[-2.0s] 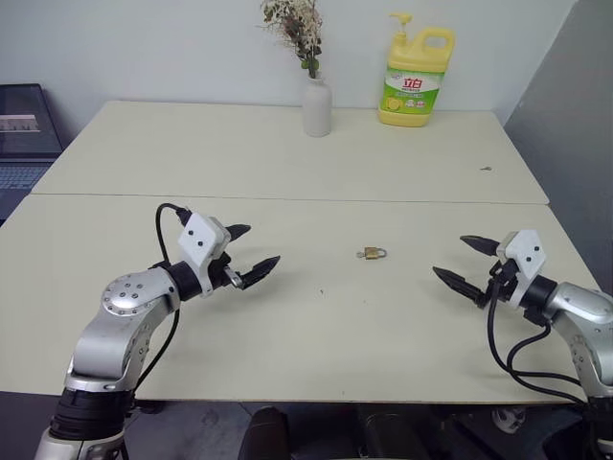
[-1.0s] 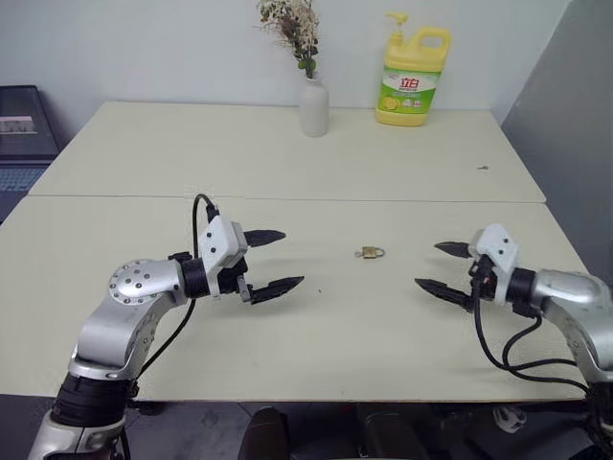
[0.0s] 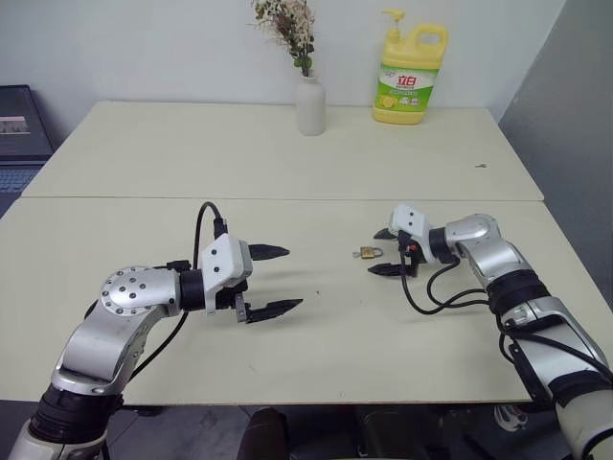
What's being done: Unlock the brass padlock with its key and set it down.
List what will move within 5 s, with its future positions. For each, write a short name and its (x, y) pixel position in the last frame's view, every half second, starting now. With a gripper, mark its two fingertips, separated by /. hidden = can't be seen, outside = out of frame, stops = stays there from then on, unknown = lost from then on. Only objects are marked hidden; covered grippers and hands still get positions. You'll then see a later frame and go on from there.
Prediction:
brass padlock: (372, 252) (372, 252) (377, 256) (392, 266) (393, 246) (358, 229) (350, 230) (344, 231) stops
small silver key: (359, 254) (359, 254) (365, 257) (378, 266) (379, 245) (343, 230) (336, 232) (329, 233) stops
left gripper: (289, 252)/(303, 300) (287, 253)/(301, 301) (283, 254)/(298, 300) (273, 255)/(292, 294) (280, 238)/(300, 274) (312, 222)/(330, 257) (321, 218)/(336, 248) (331, 229)/(333, 235) stops
right gripper: (374, 237)/(368, 269) (366, 236)/(361, 268) (368, 244)/(364, 268) (385, 258)/(382, 272) (386, 238)/(387, 253) (353, 220)/(352, 236) (345, 221)/(344, 238) (340, 221)/(339, 240) stops

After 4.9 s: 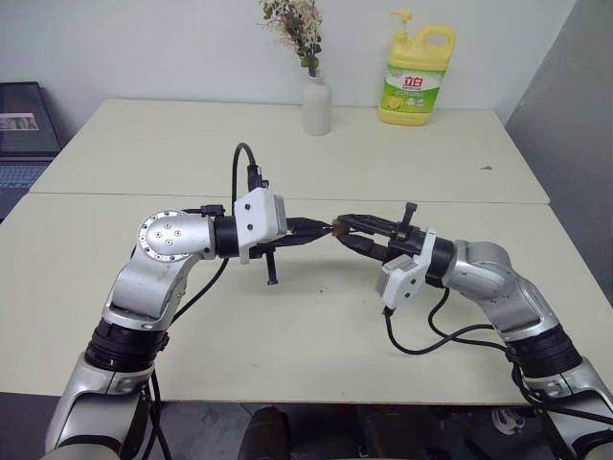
brass padlock: (344, 228) (345, 225) (345, 224) (344, 225) (343, 226) (344, 228) (338, 228) (340, 231) (342, 240) (341, 248) (343, 254)
left gripper: (331, 226)/(330, 230) (331, 220)/(337, 243) (328, 218)/(339, 251) (334, 219)/(343, 241) (341, 220)/(347, 231) (343, 223)/(349, 231) (334, 223)/(340, 232) (335, 226)/(341, 236) (335, 233)/(341, 245) (336, 241)/(342, 253) (338, 245)/(344, 258)
right gripper: (338, 218)/(337, 237) (339, 214)/(338, 234) (340, 213)/(338, 234) (339, 215)/(338, 236) (338, 216)/(338, 238) (338, 219)/(340, 241) (379, 234)/(376, 269) (355, 238)/(354, 249) (349, 237)/(349, 241) (354, 240)/(354, 244) (354, 250)/(355, 253)

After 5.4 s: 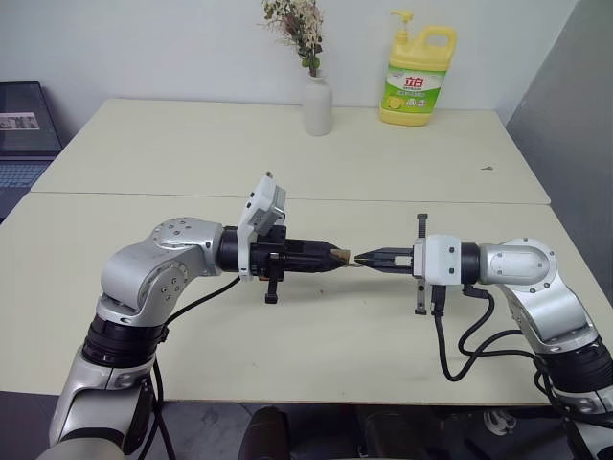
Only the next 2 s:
brass padlock: (344, 258) (344, 258) (342, 258) (341, 273) (343, 288)
left gripper: (339, 249)/(345, 262) (338, 249)/(345, 261) (337, 248)/(343, 261) (336, 265)/(342, 276) (340, 282)/(346, 290)
right gripper: (354, 257)/(355, 261) (357, 264)/(359, 268) (370, 271)/(371, 278) (386, 271)/(386, 310) (388, 272)/(388, 329)

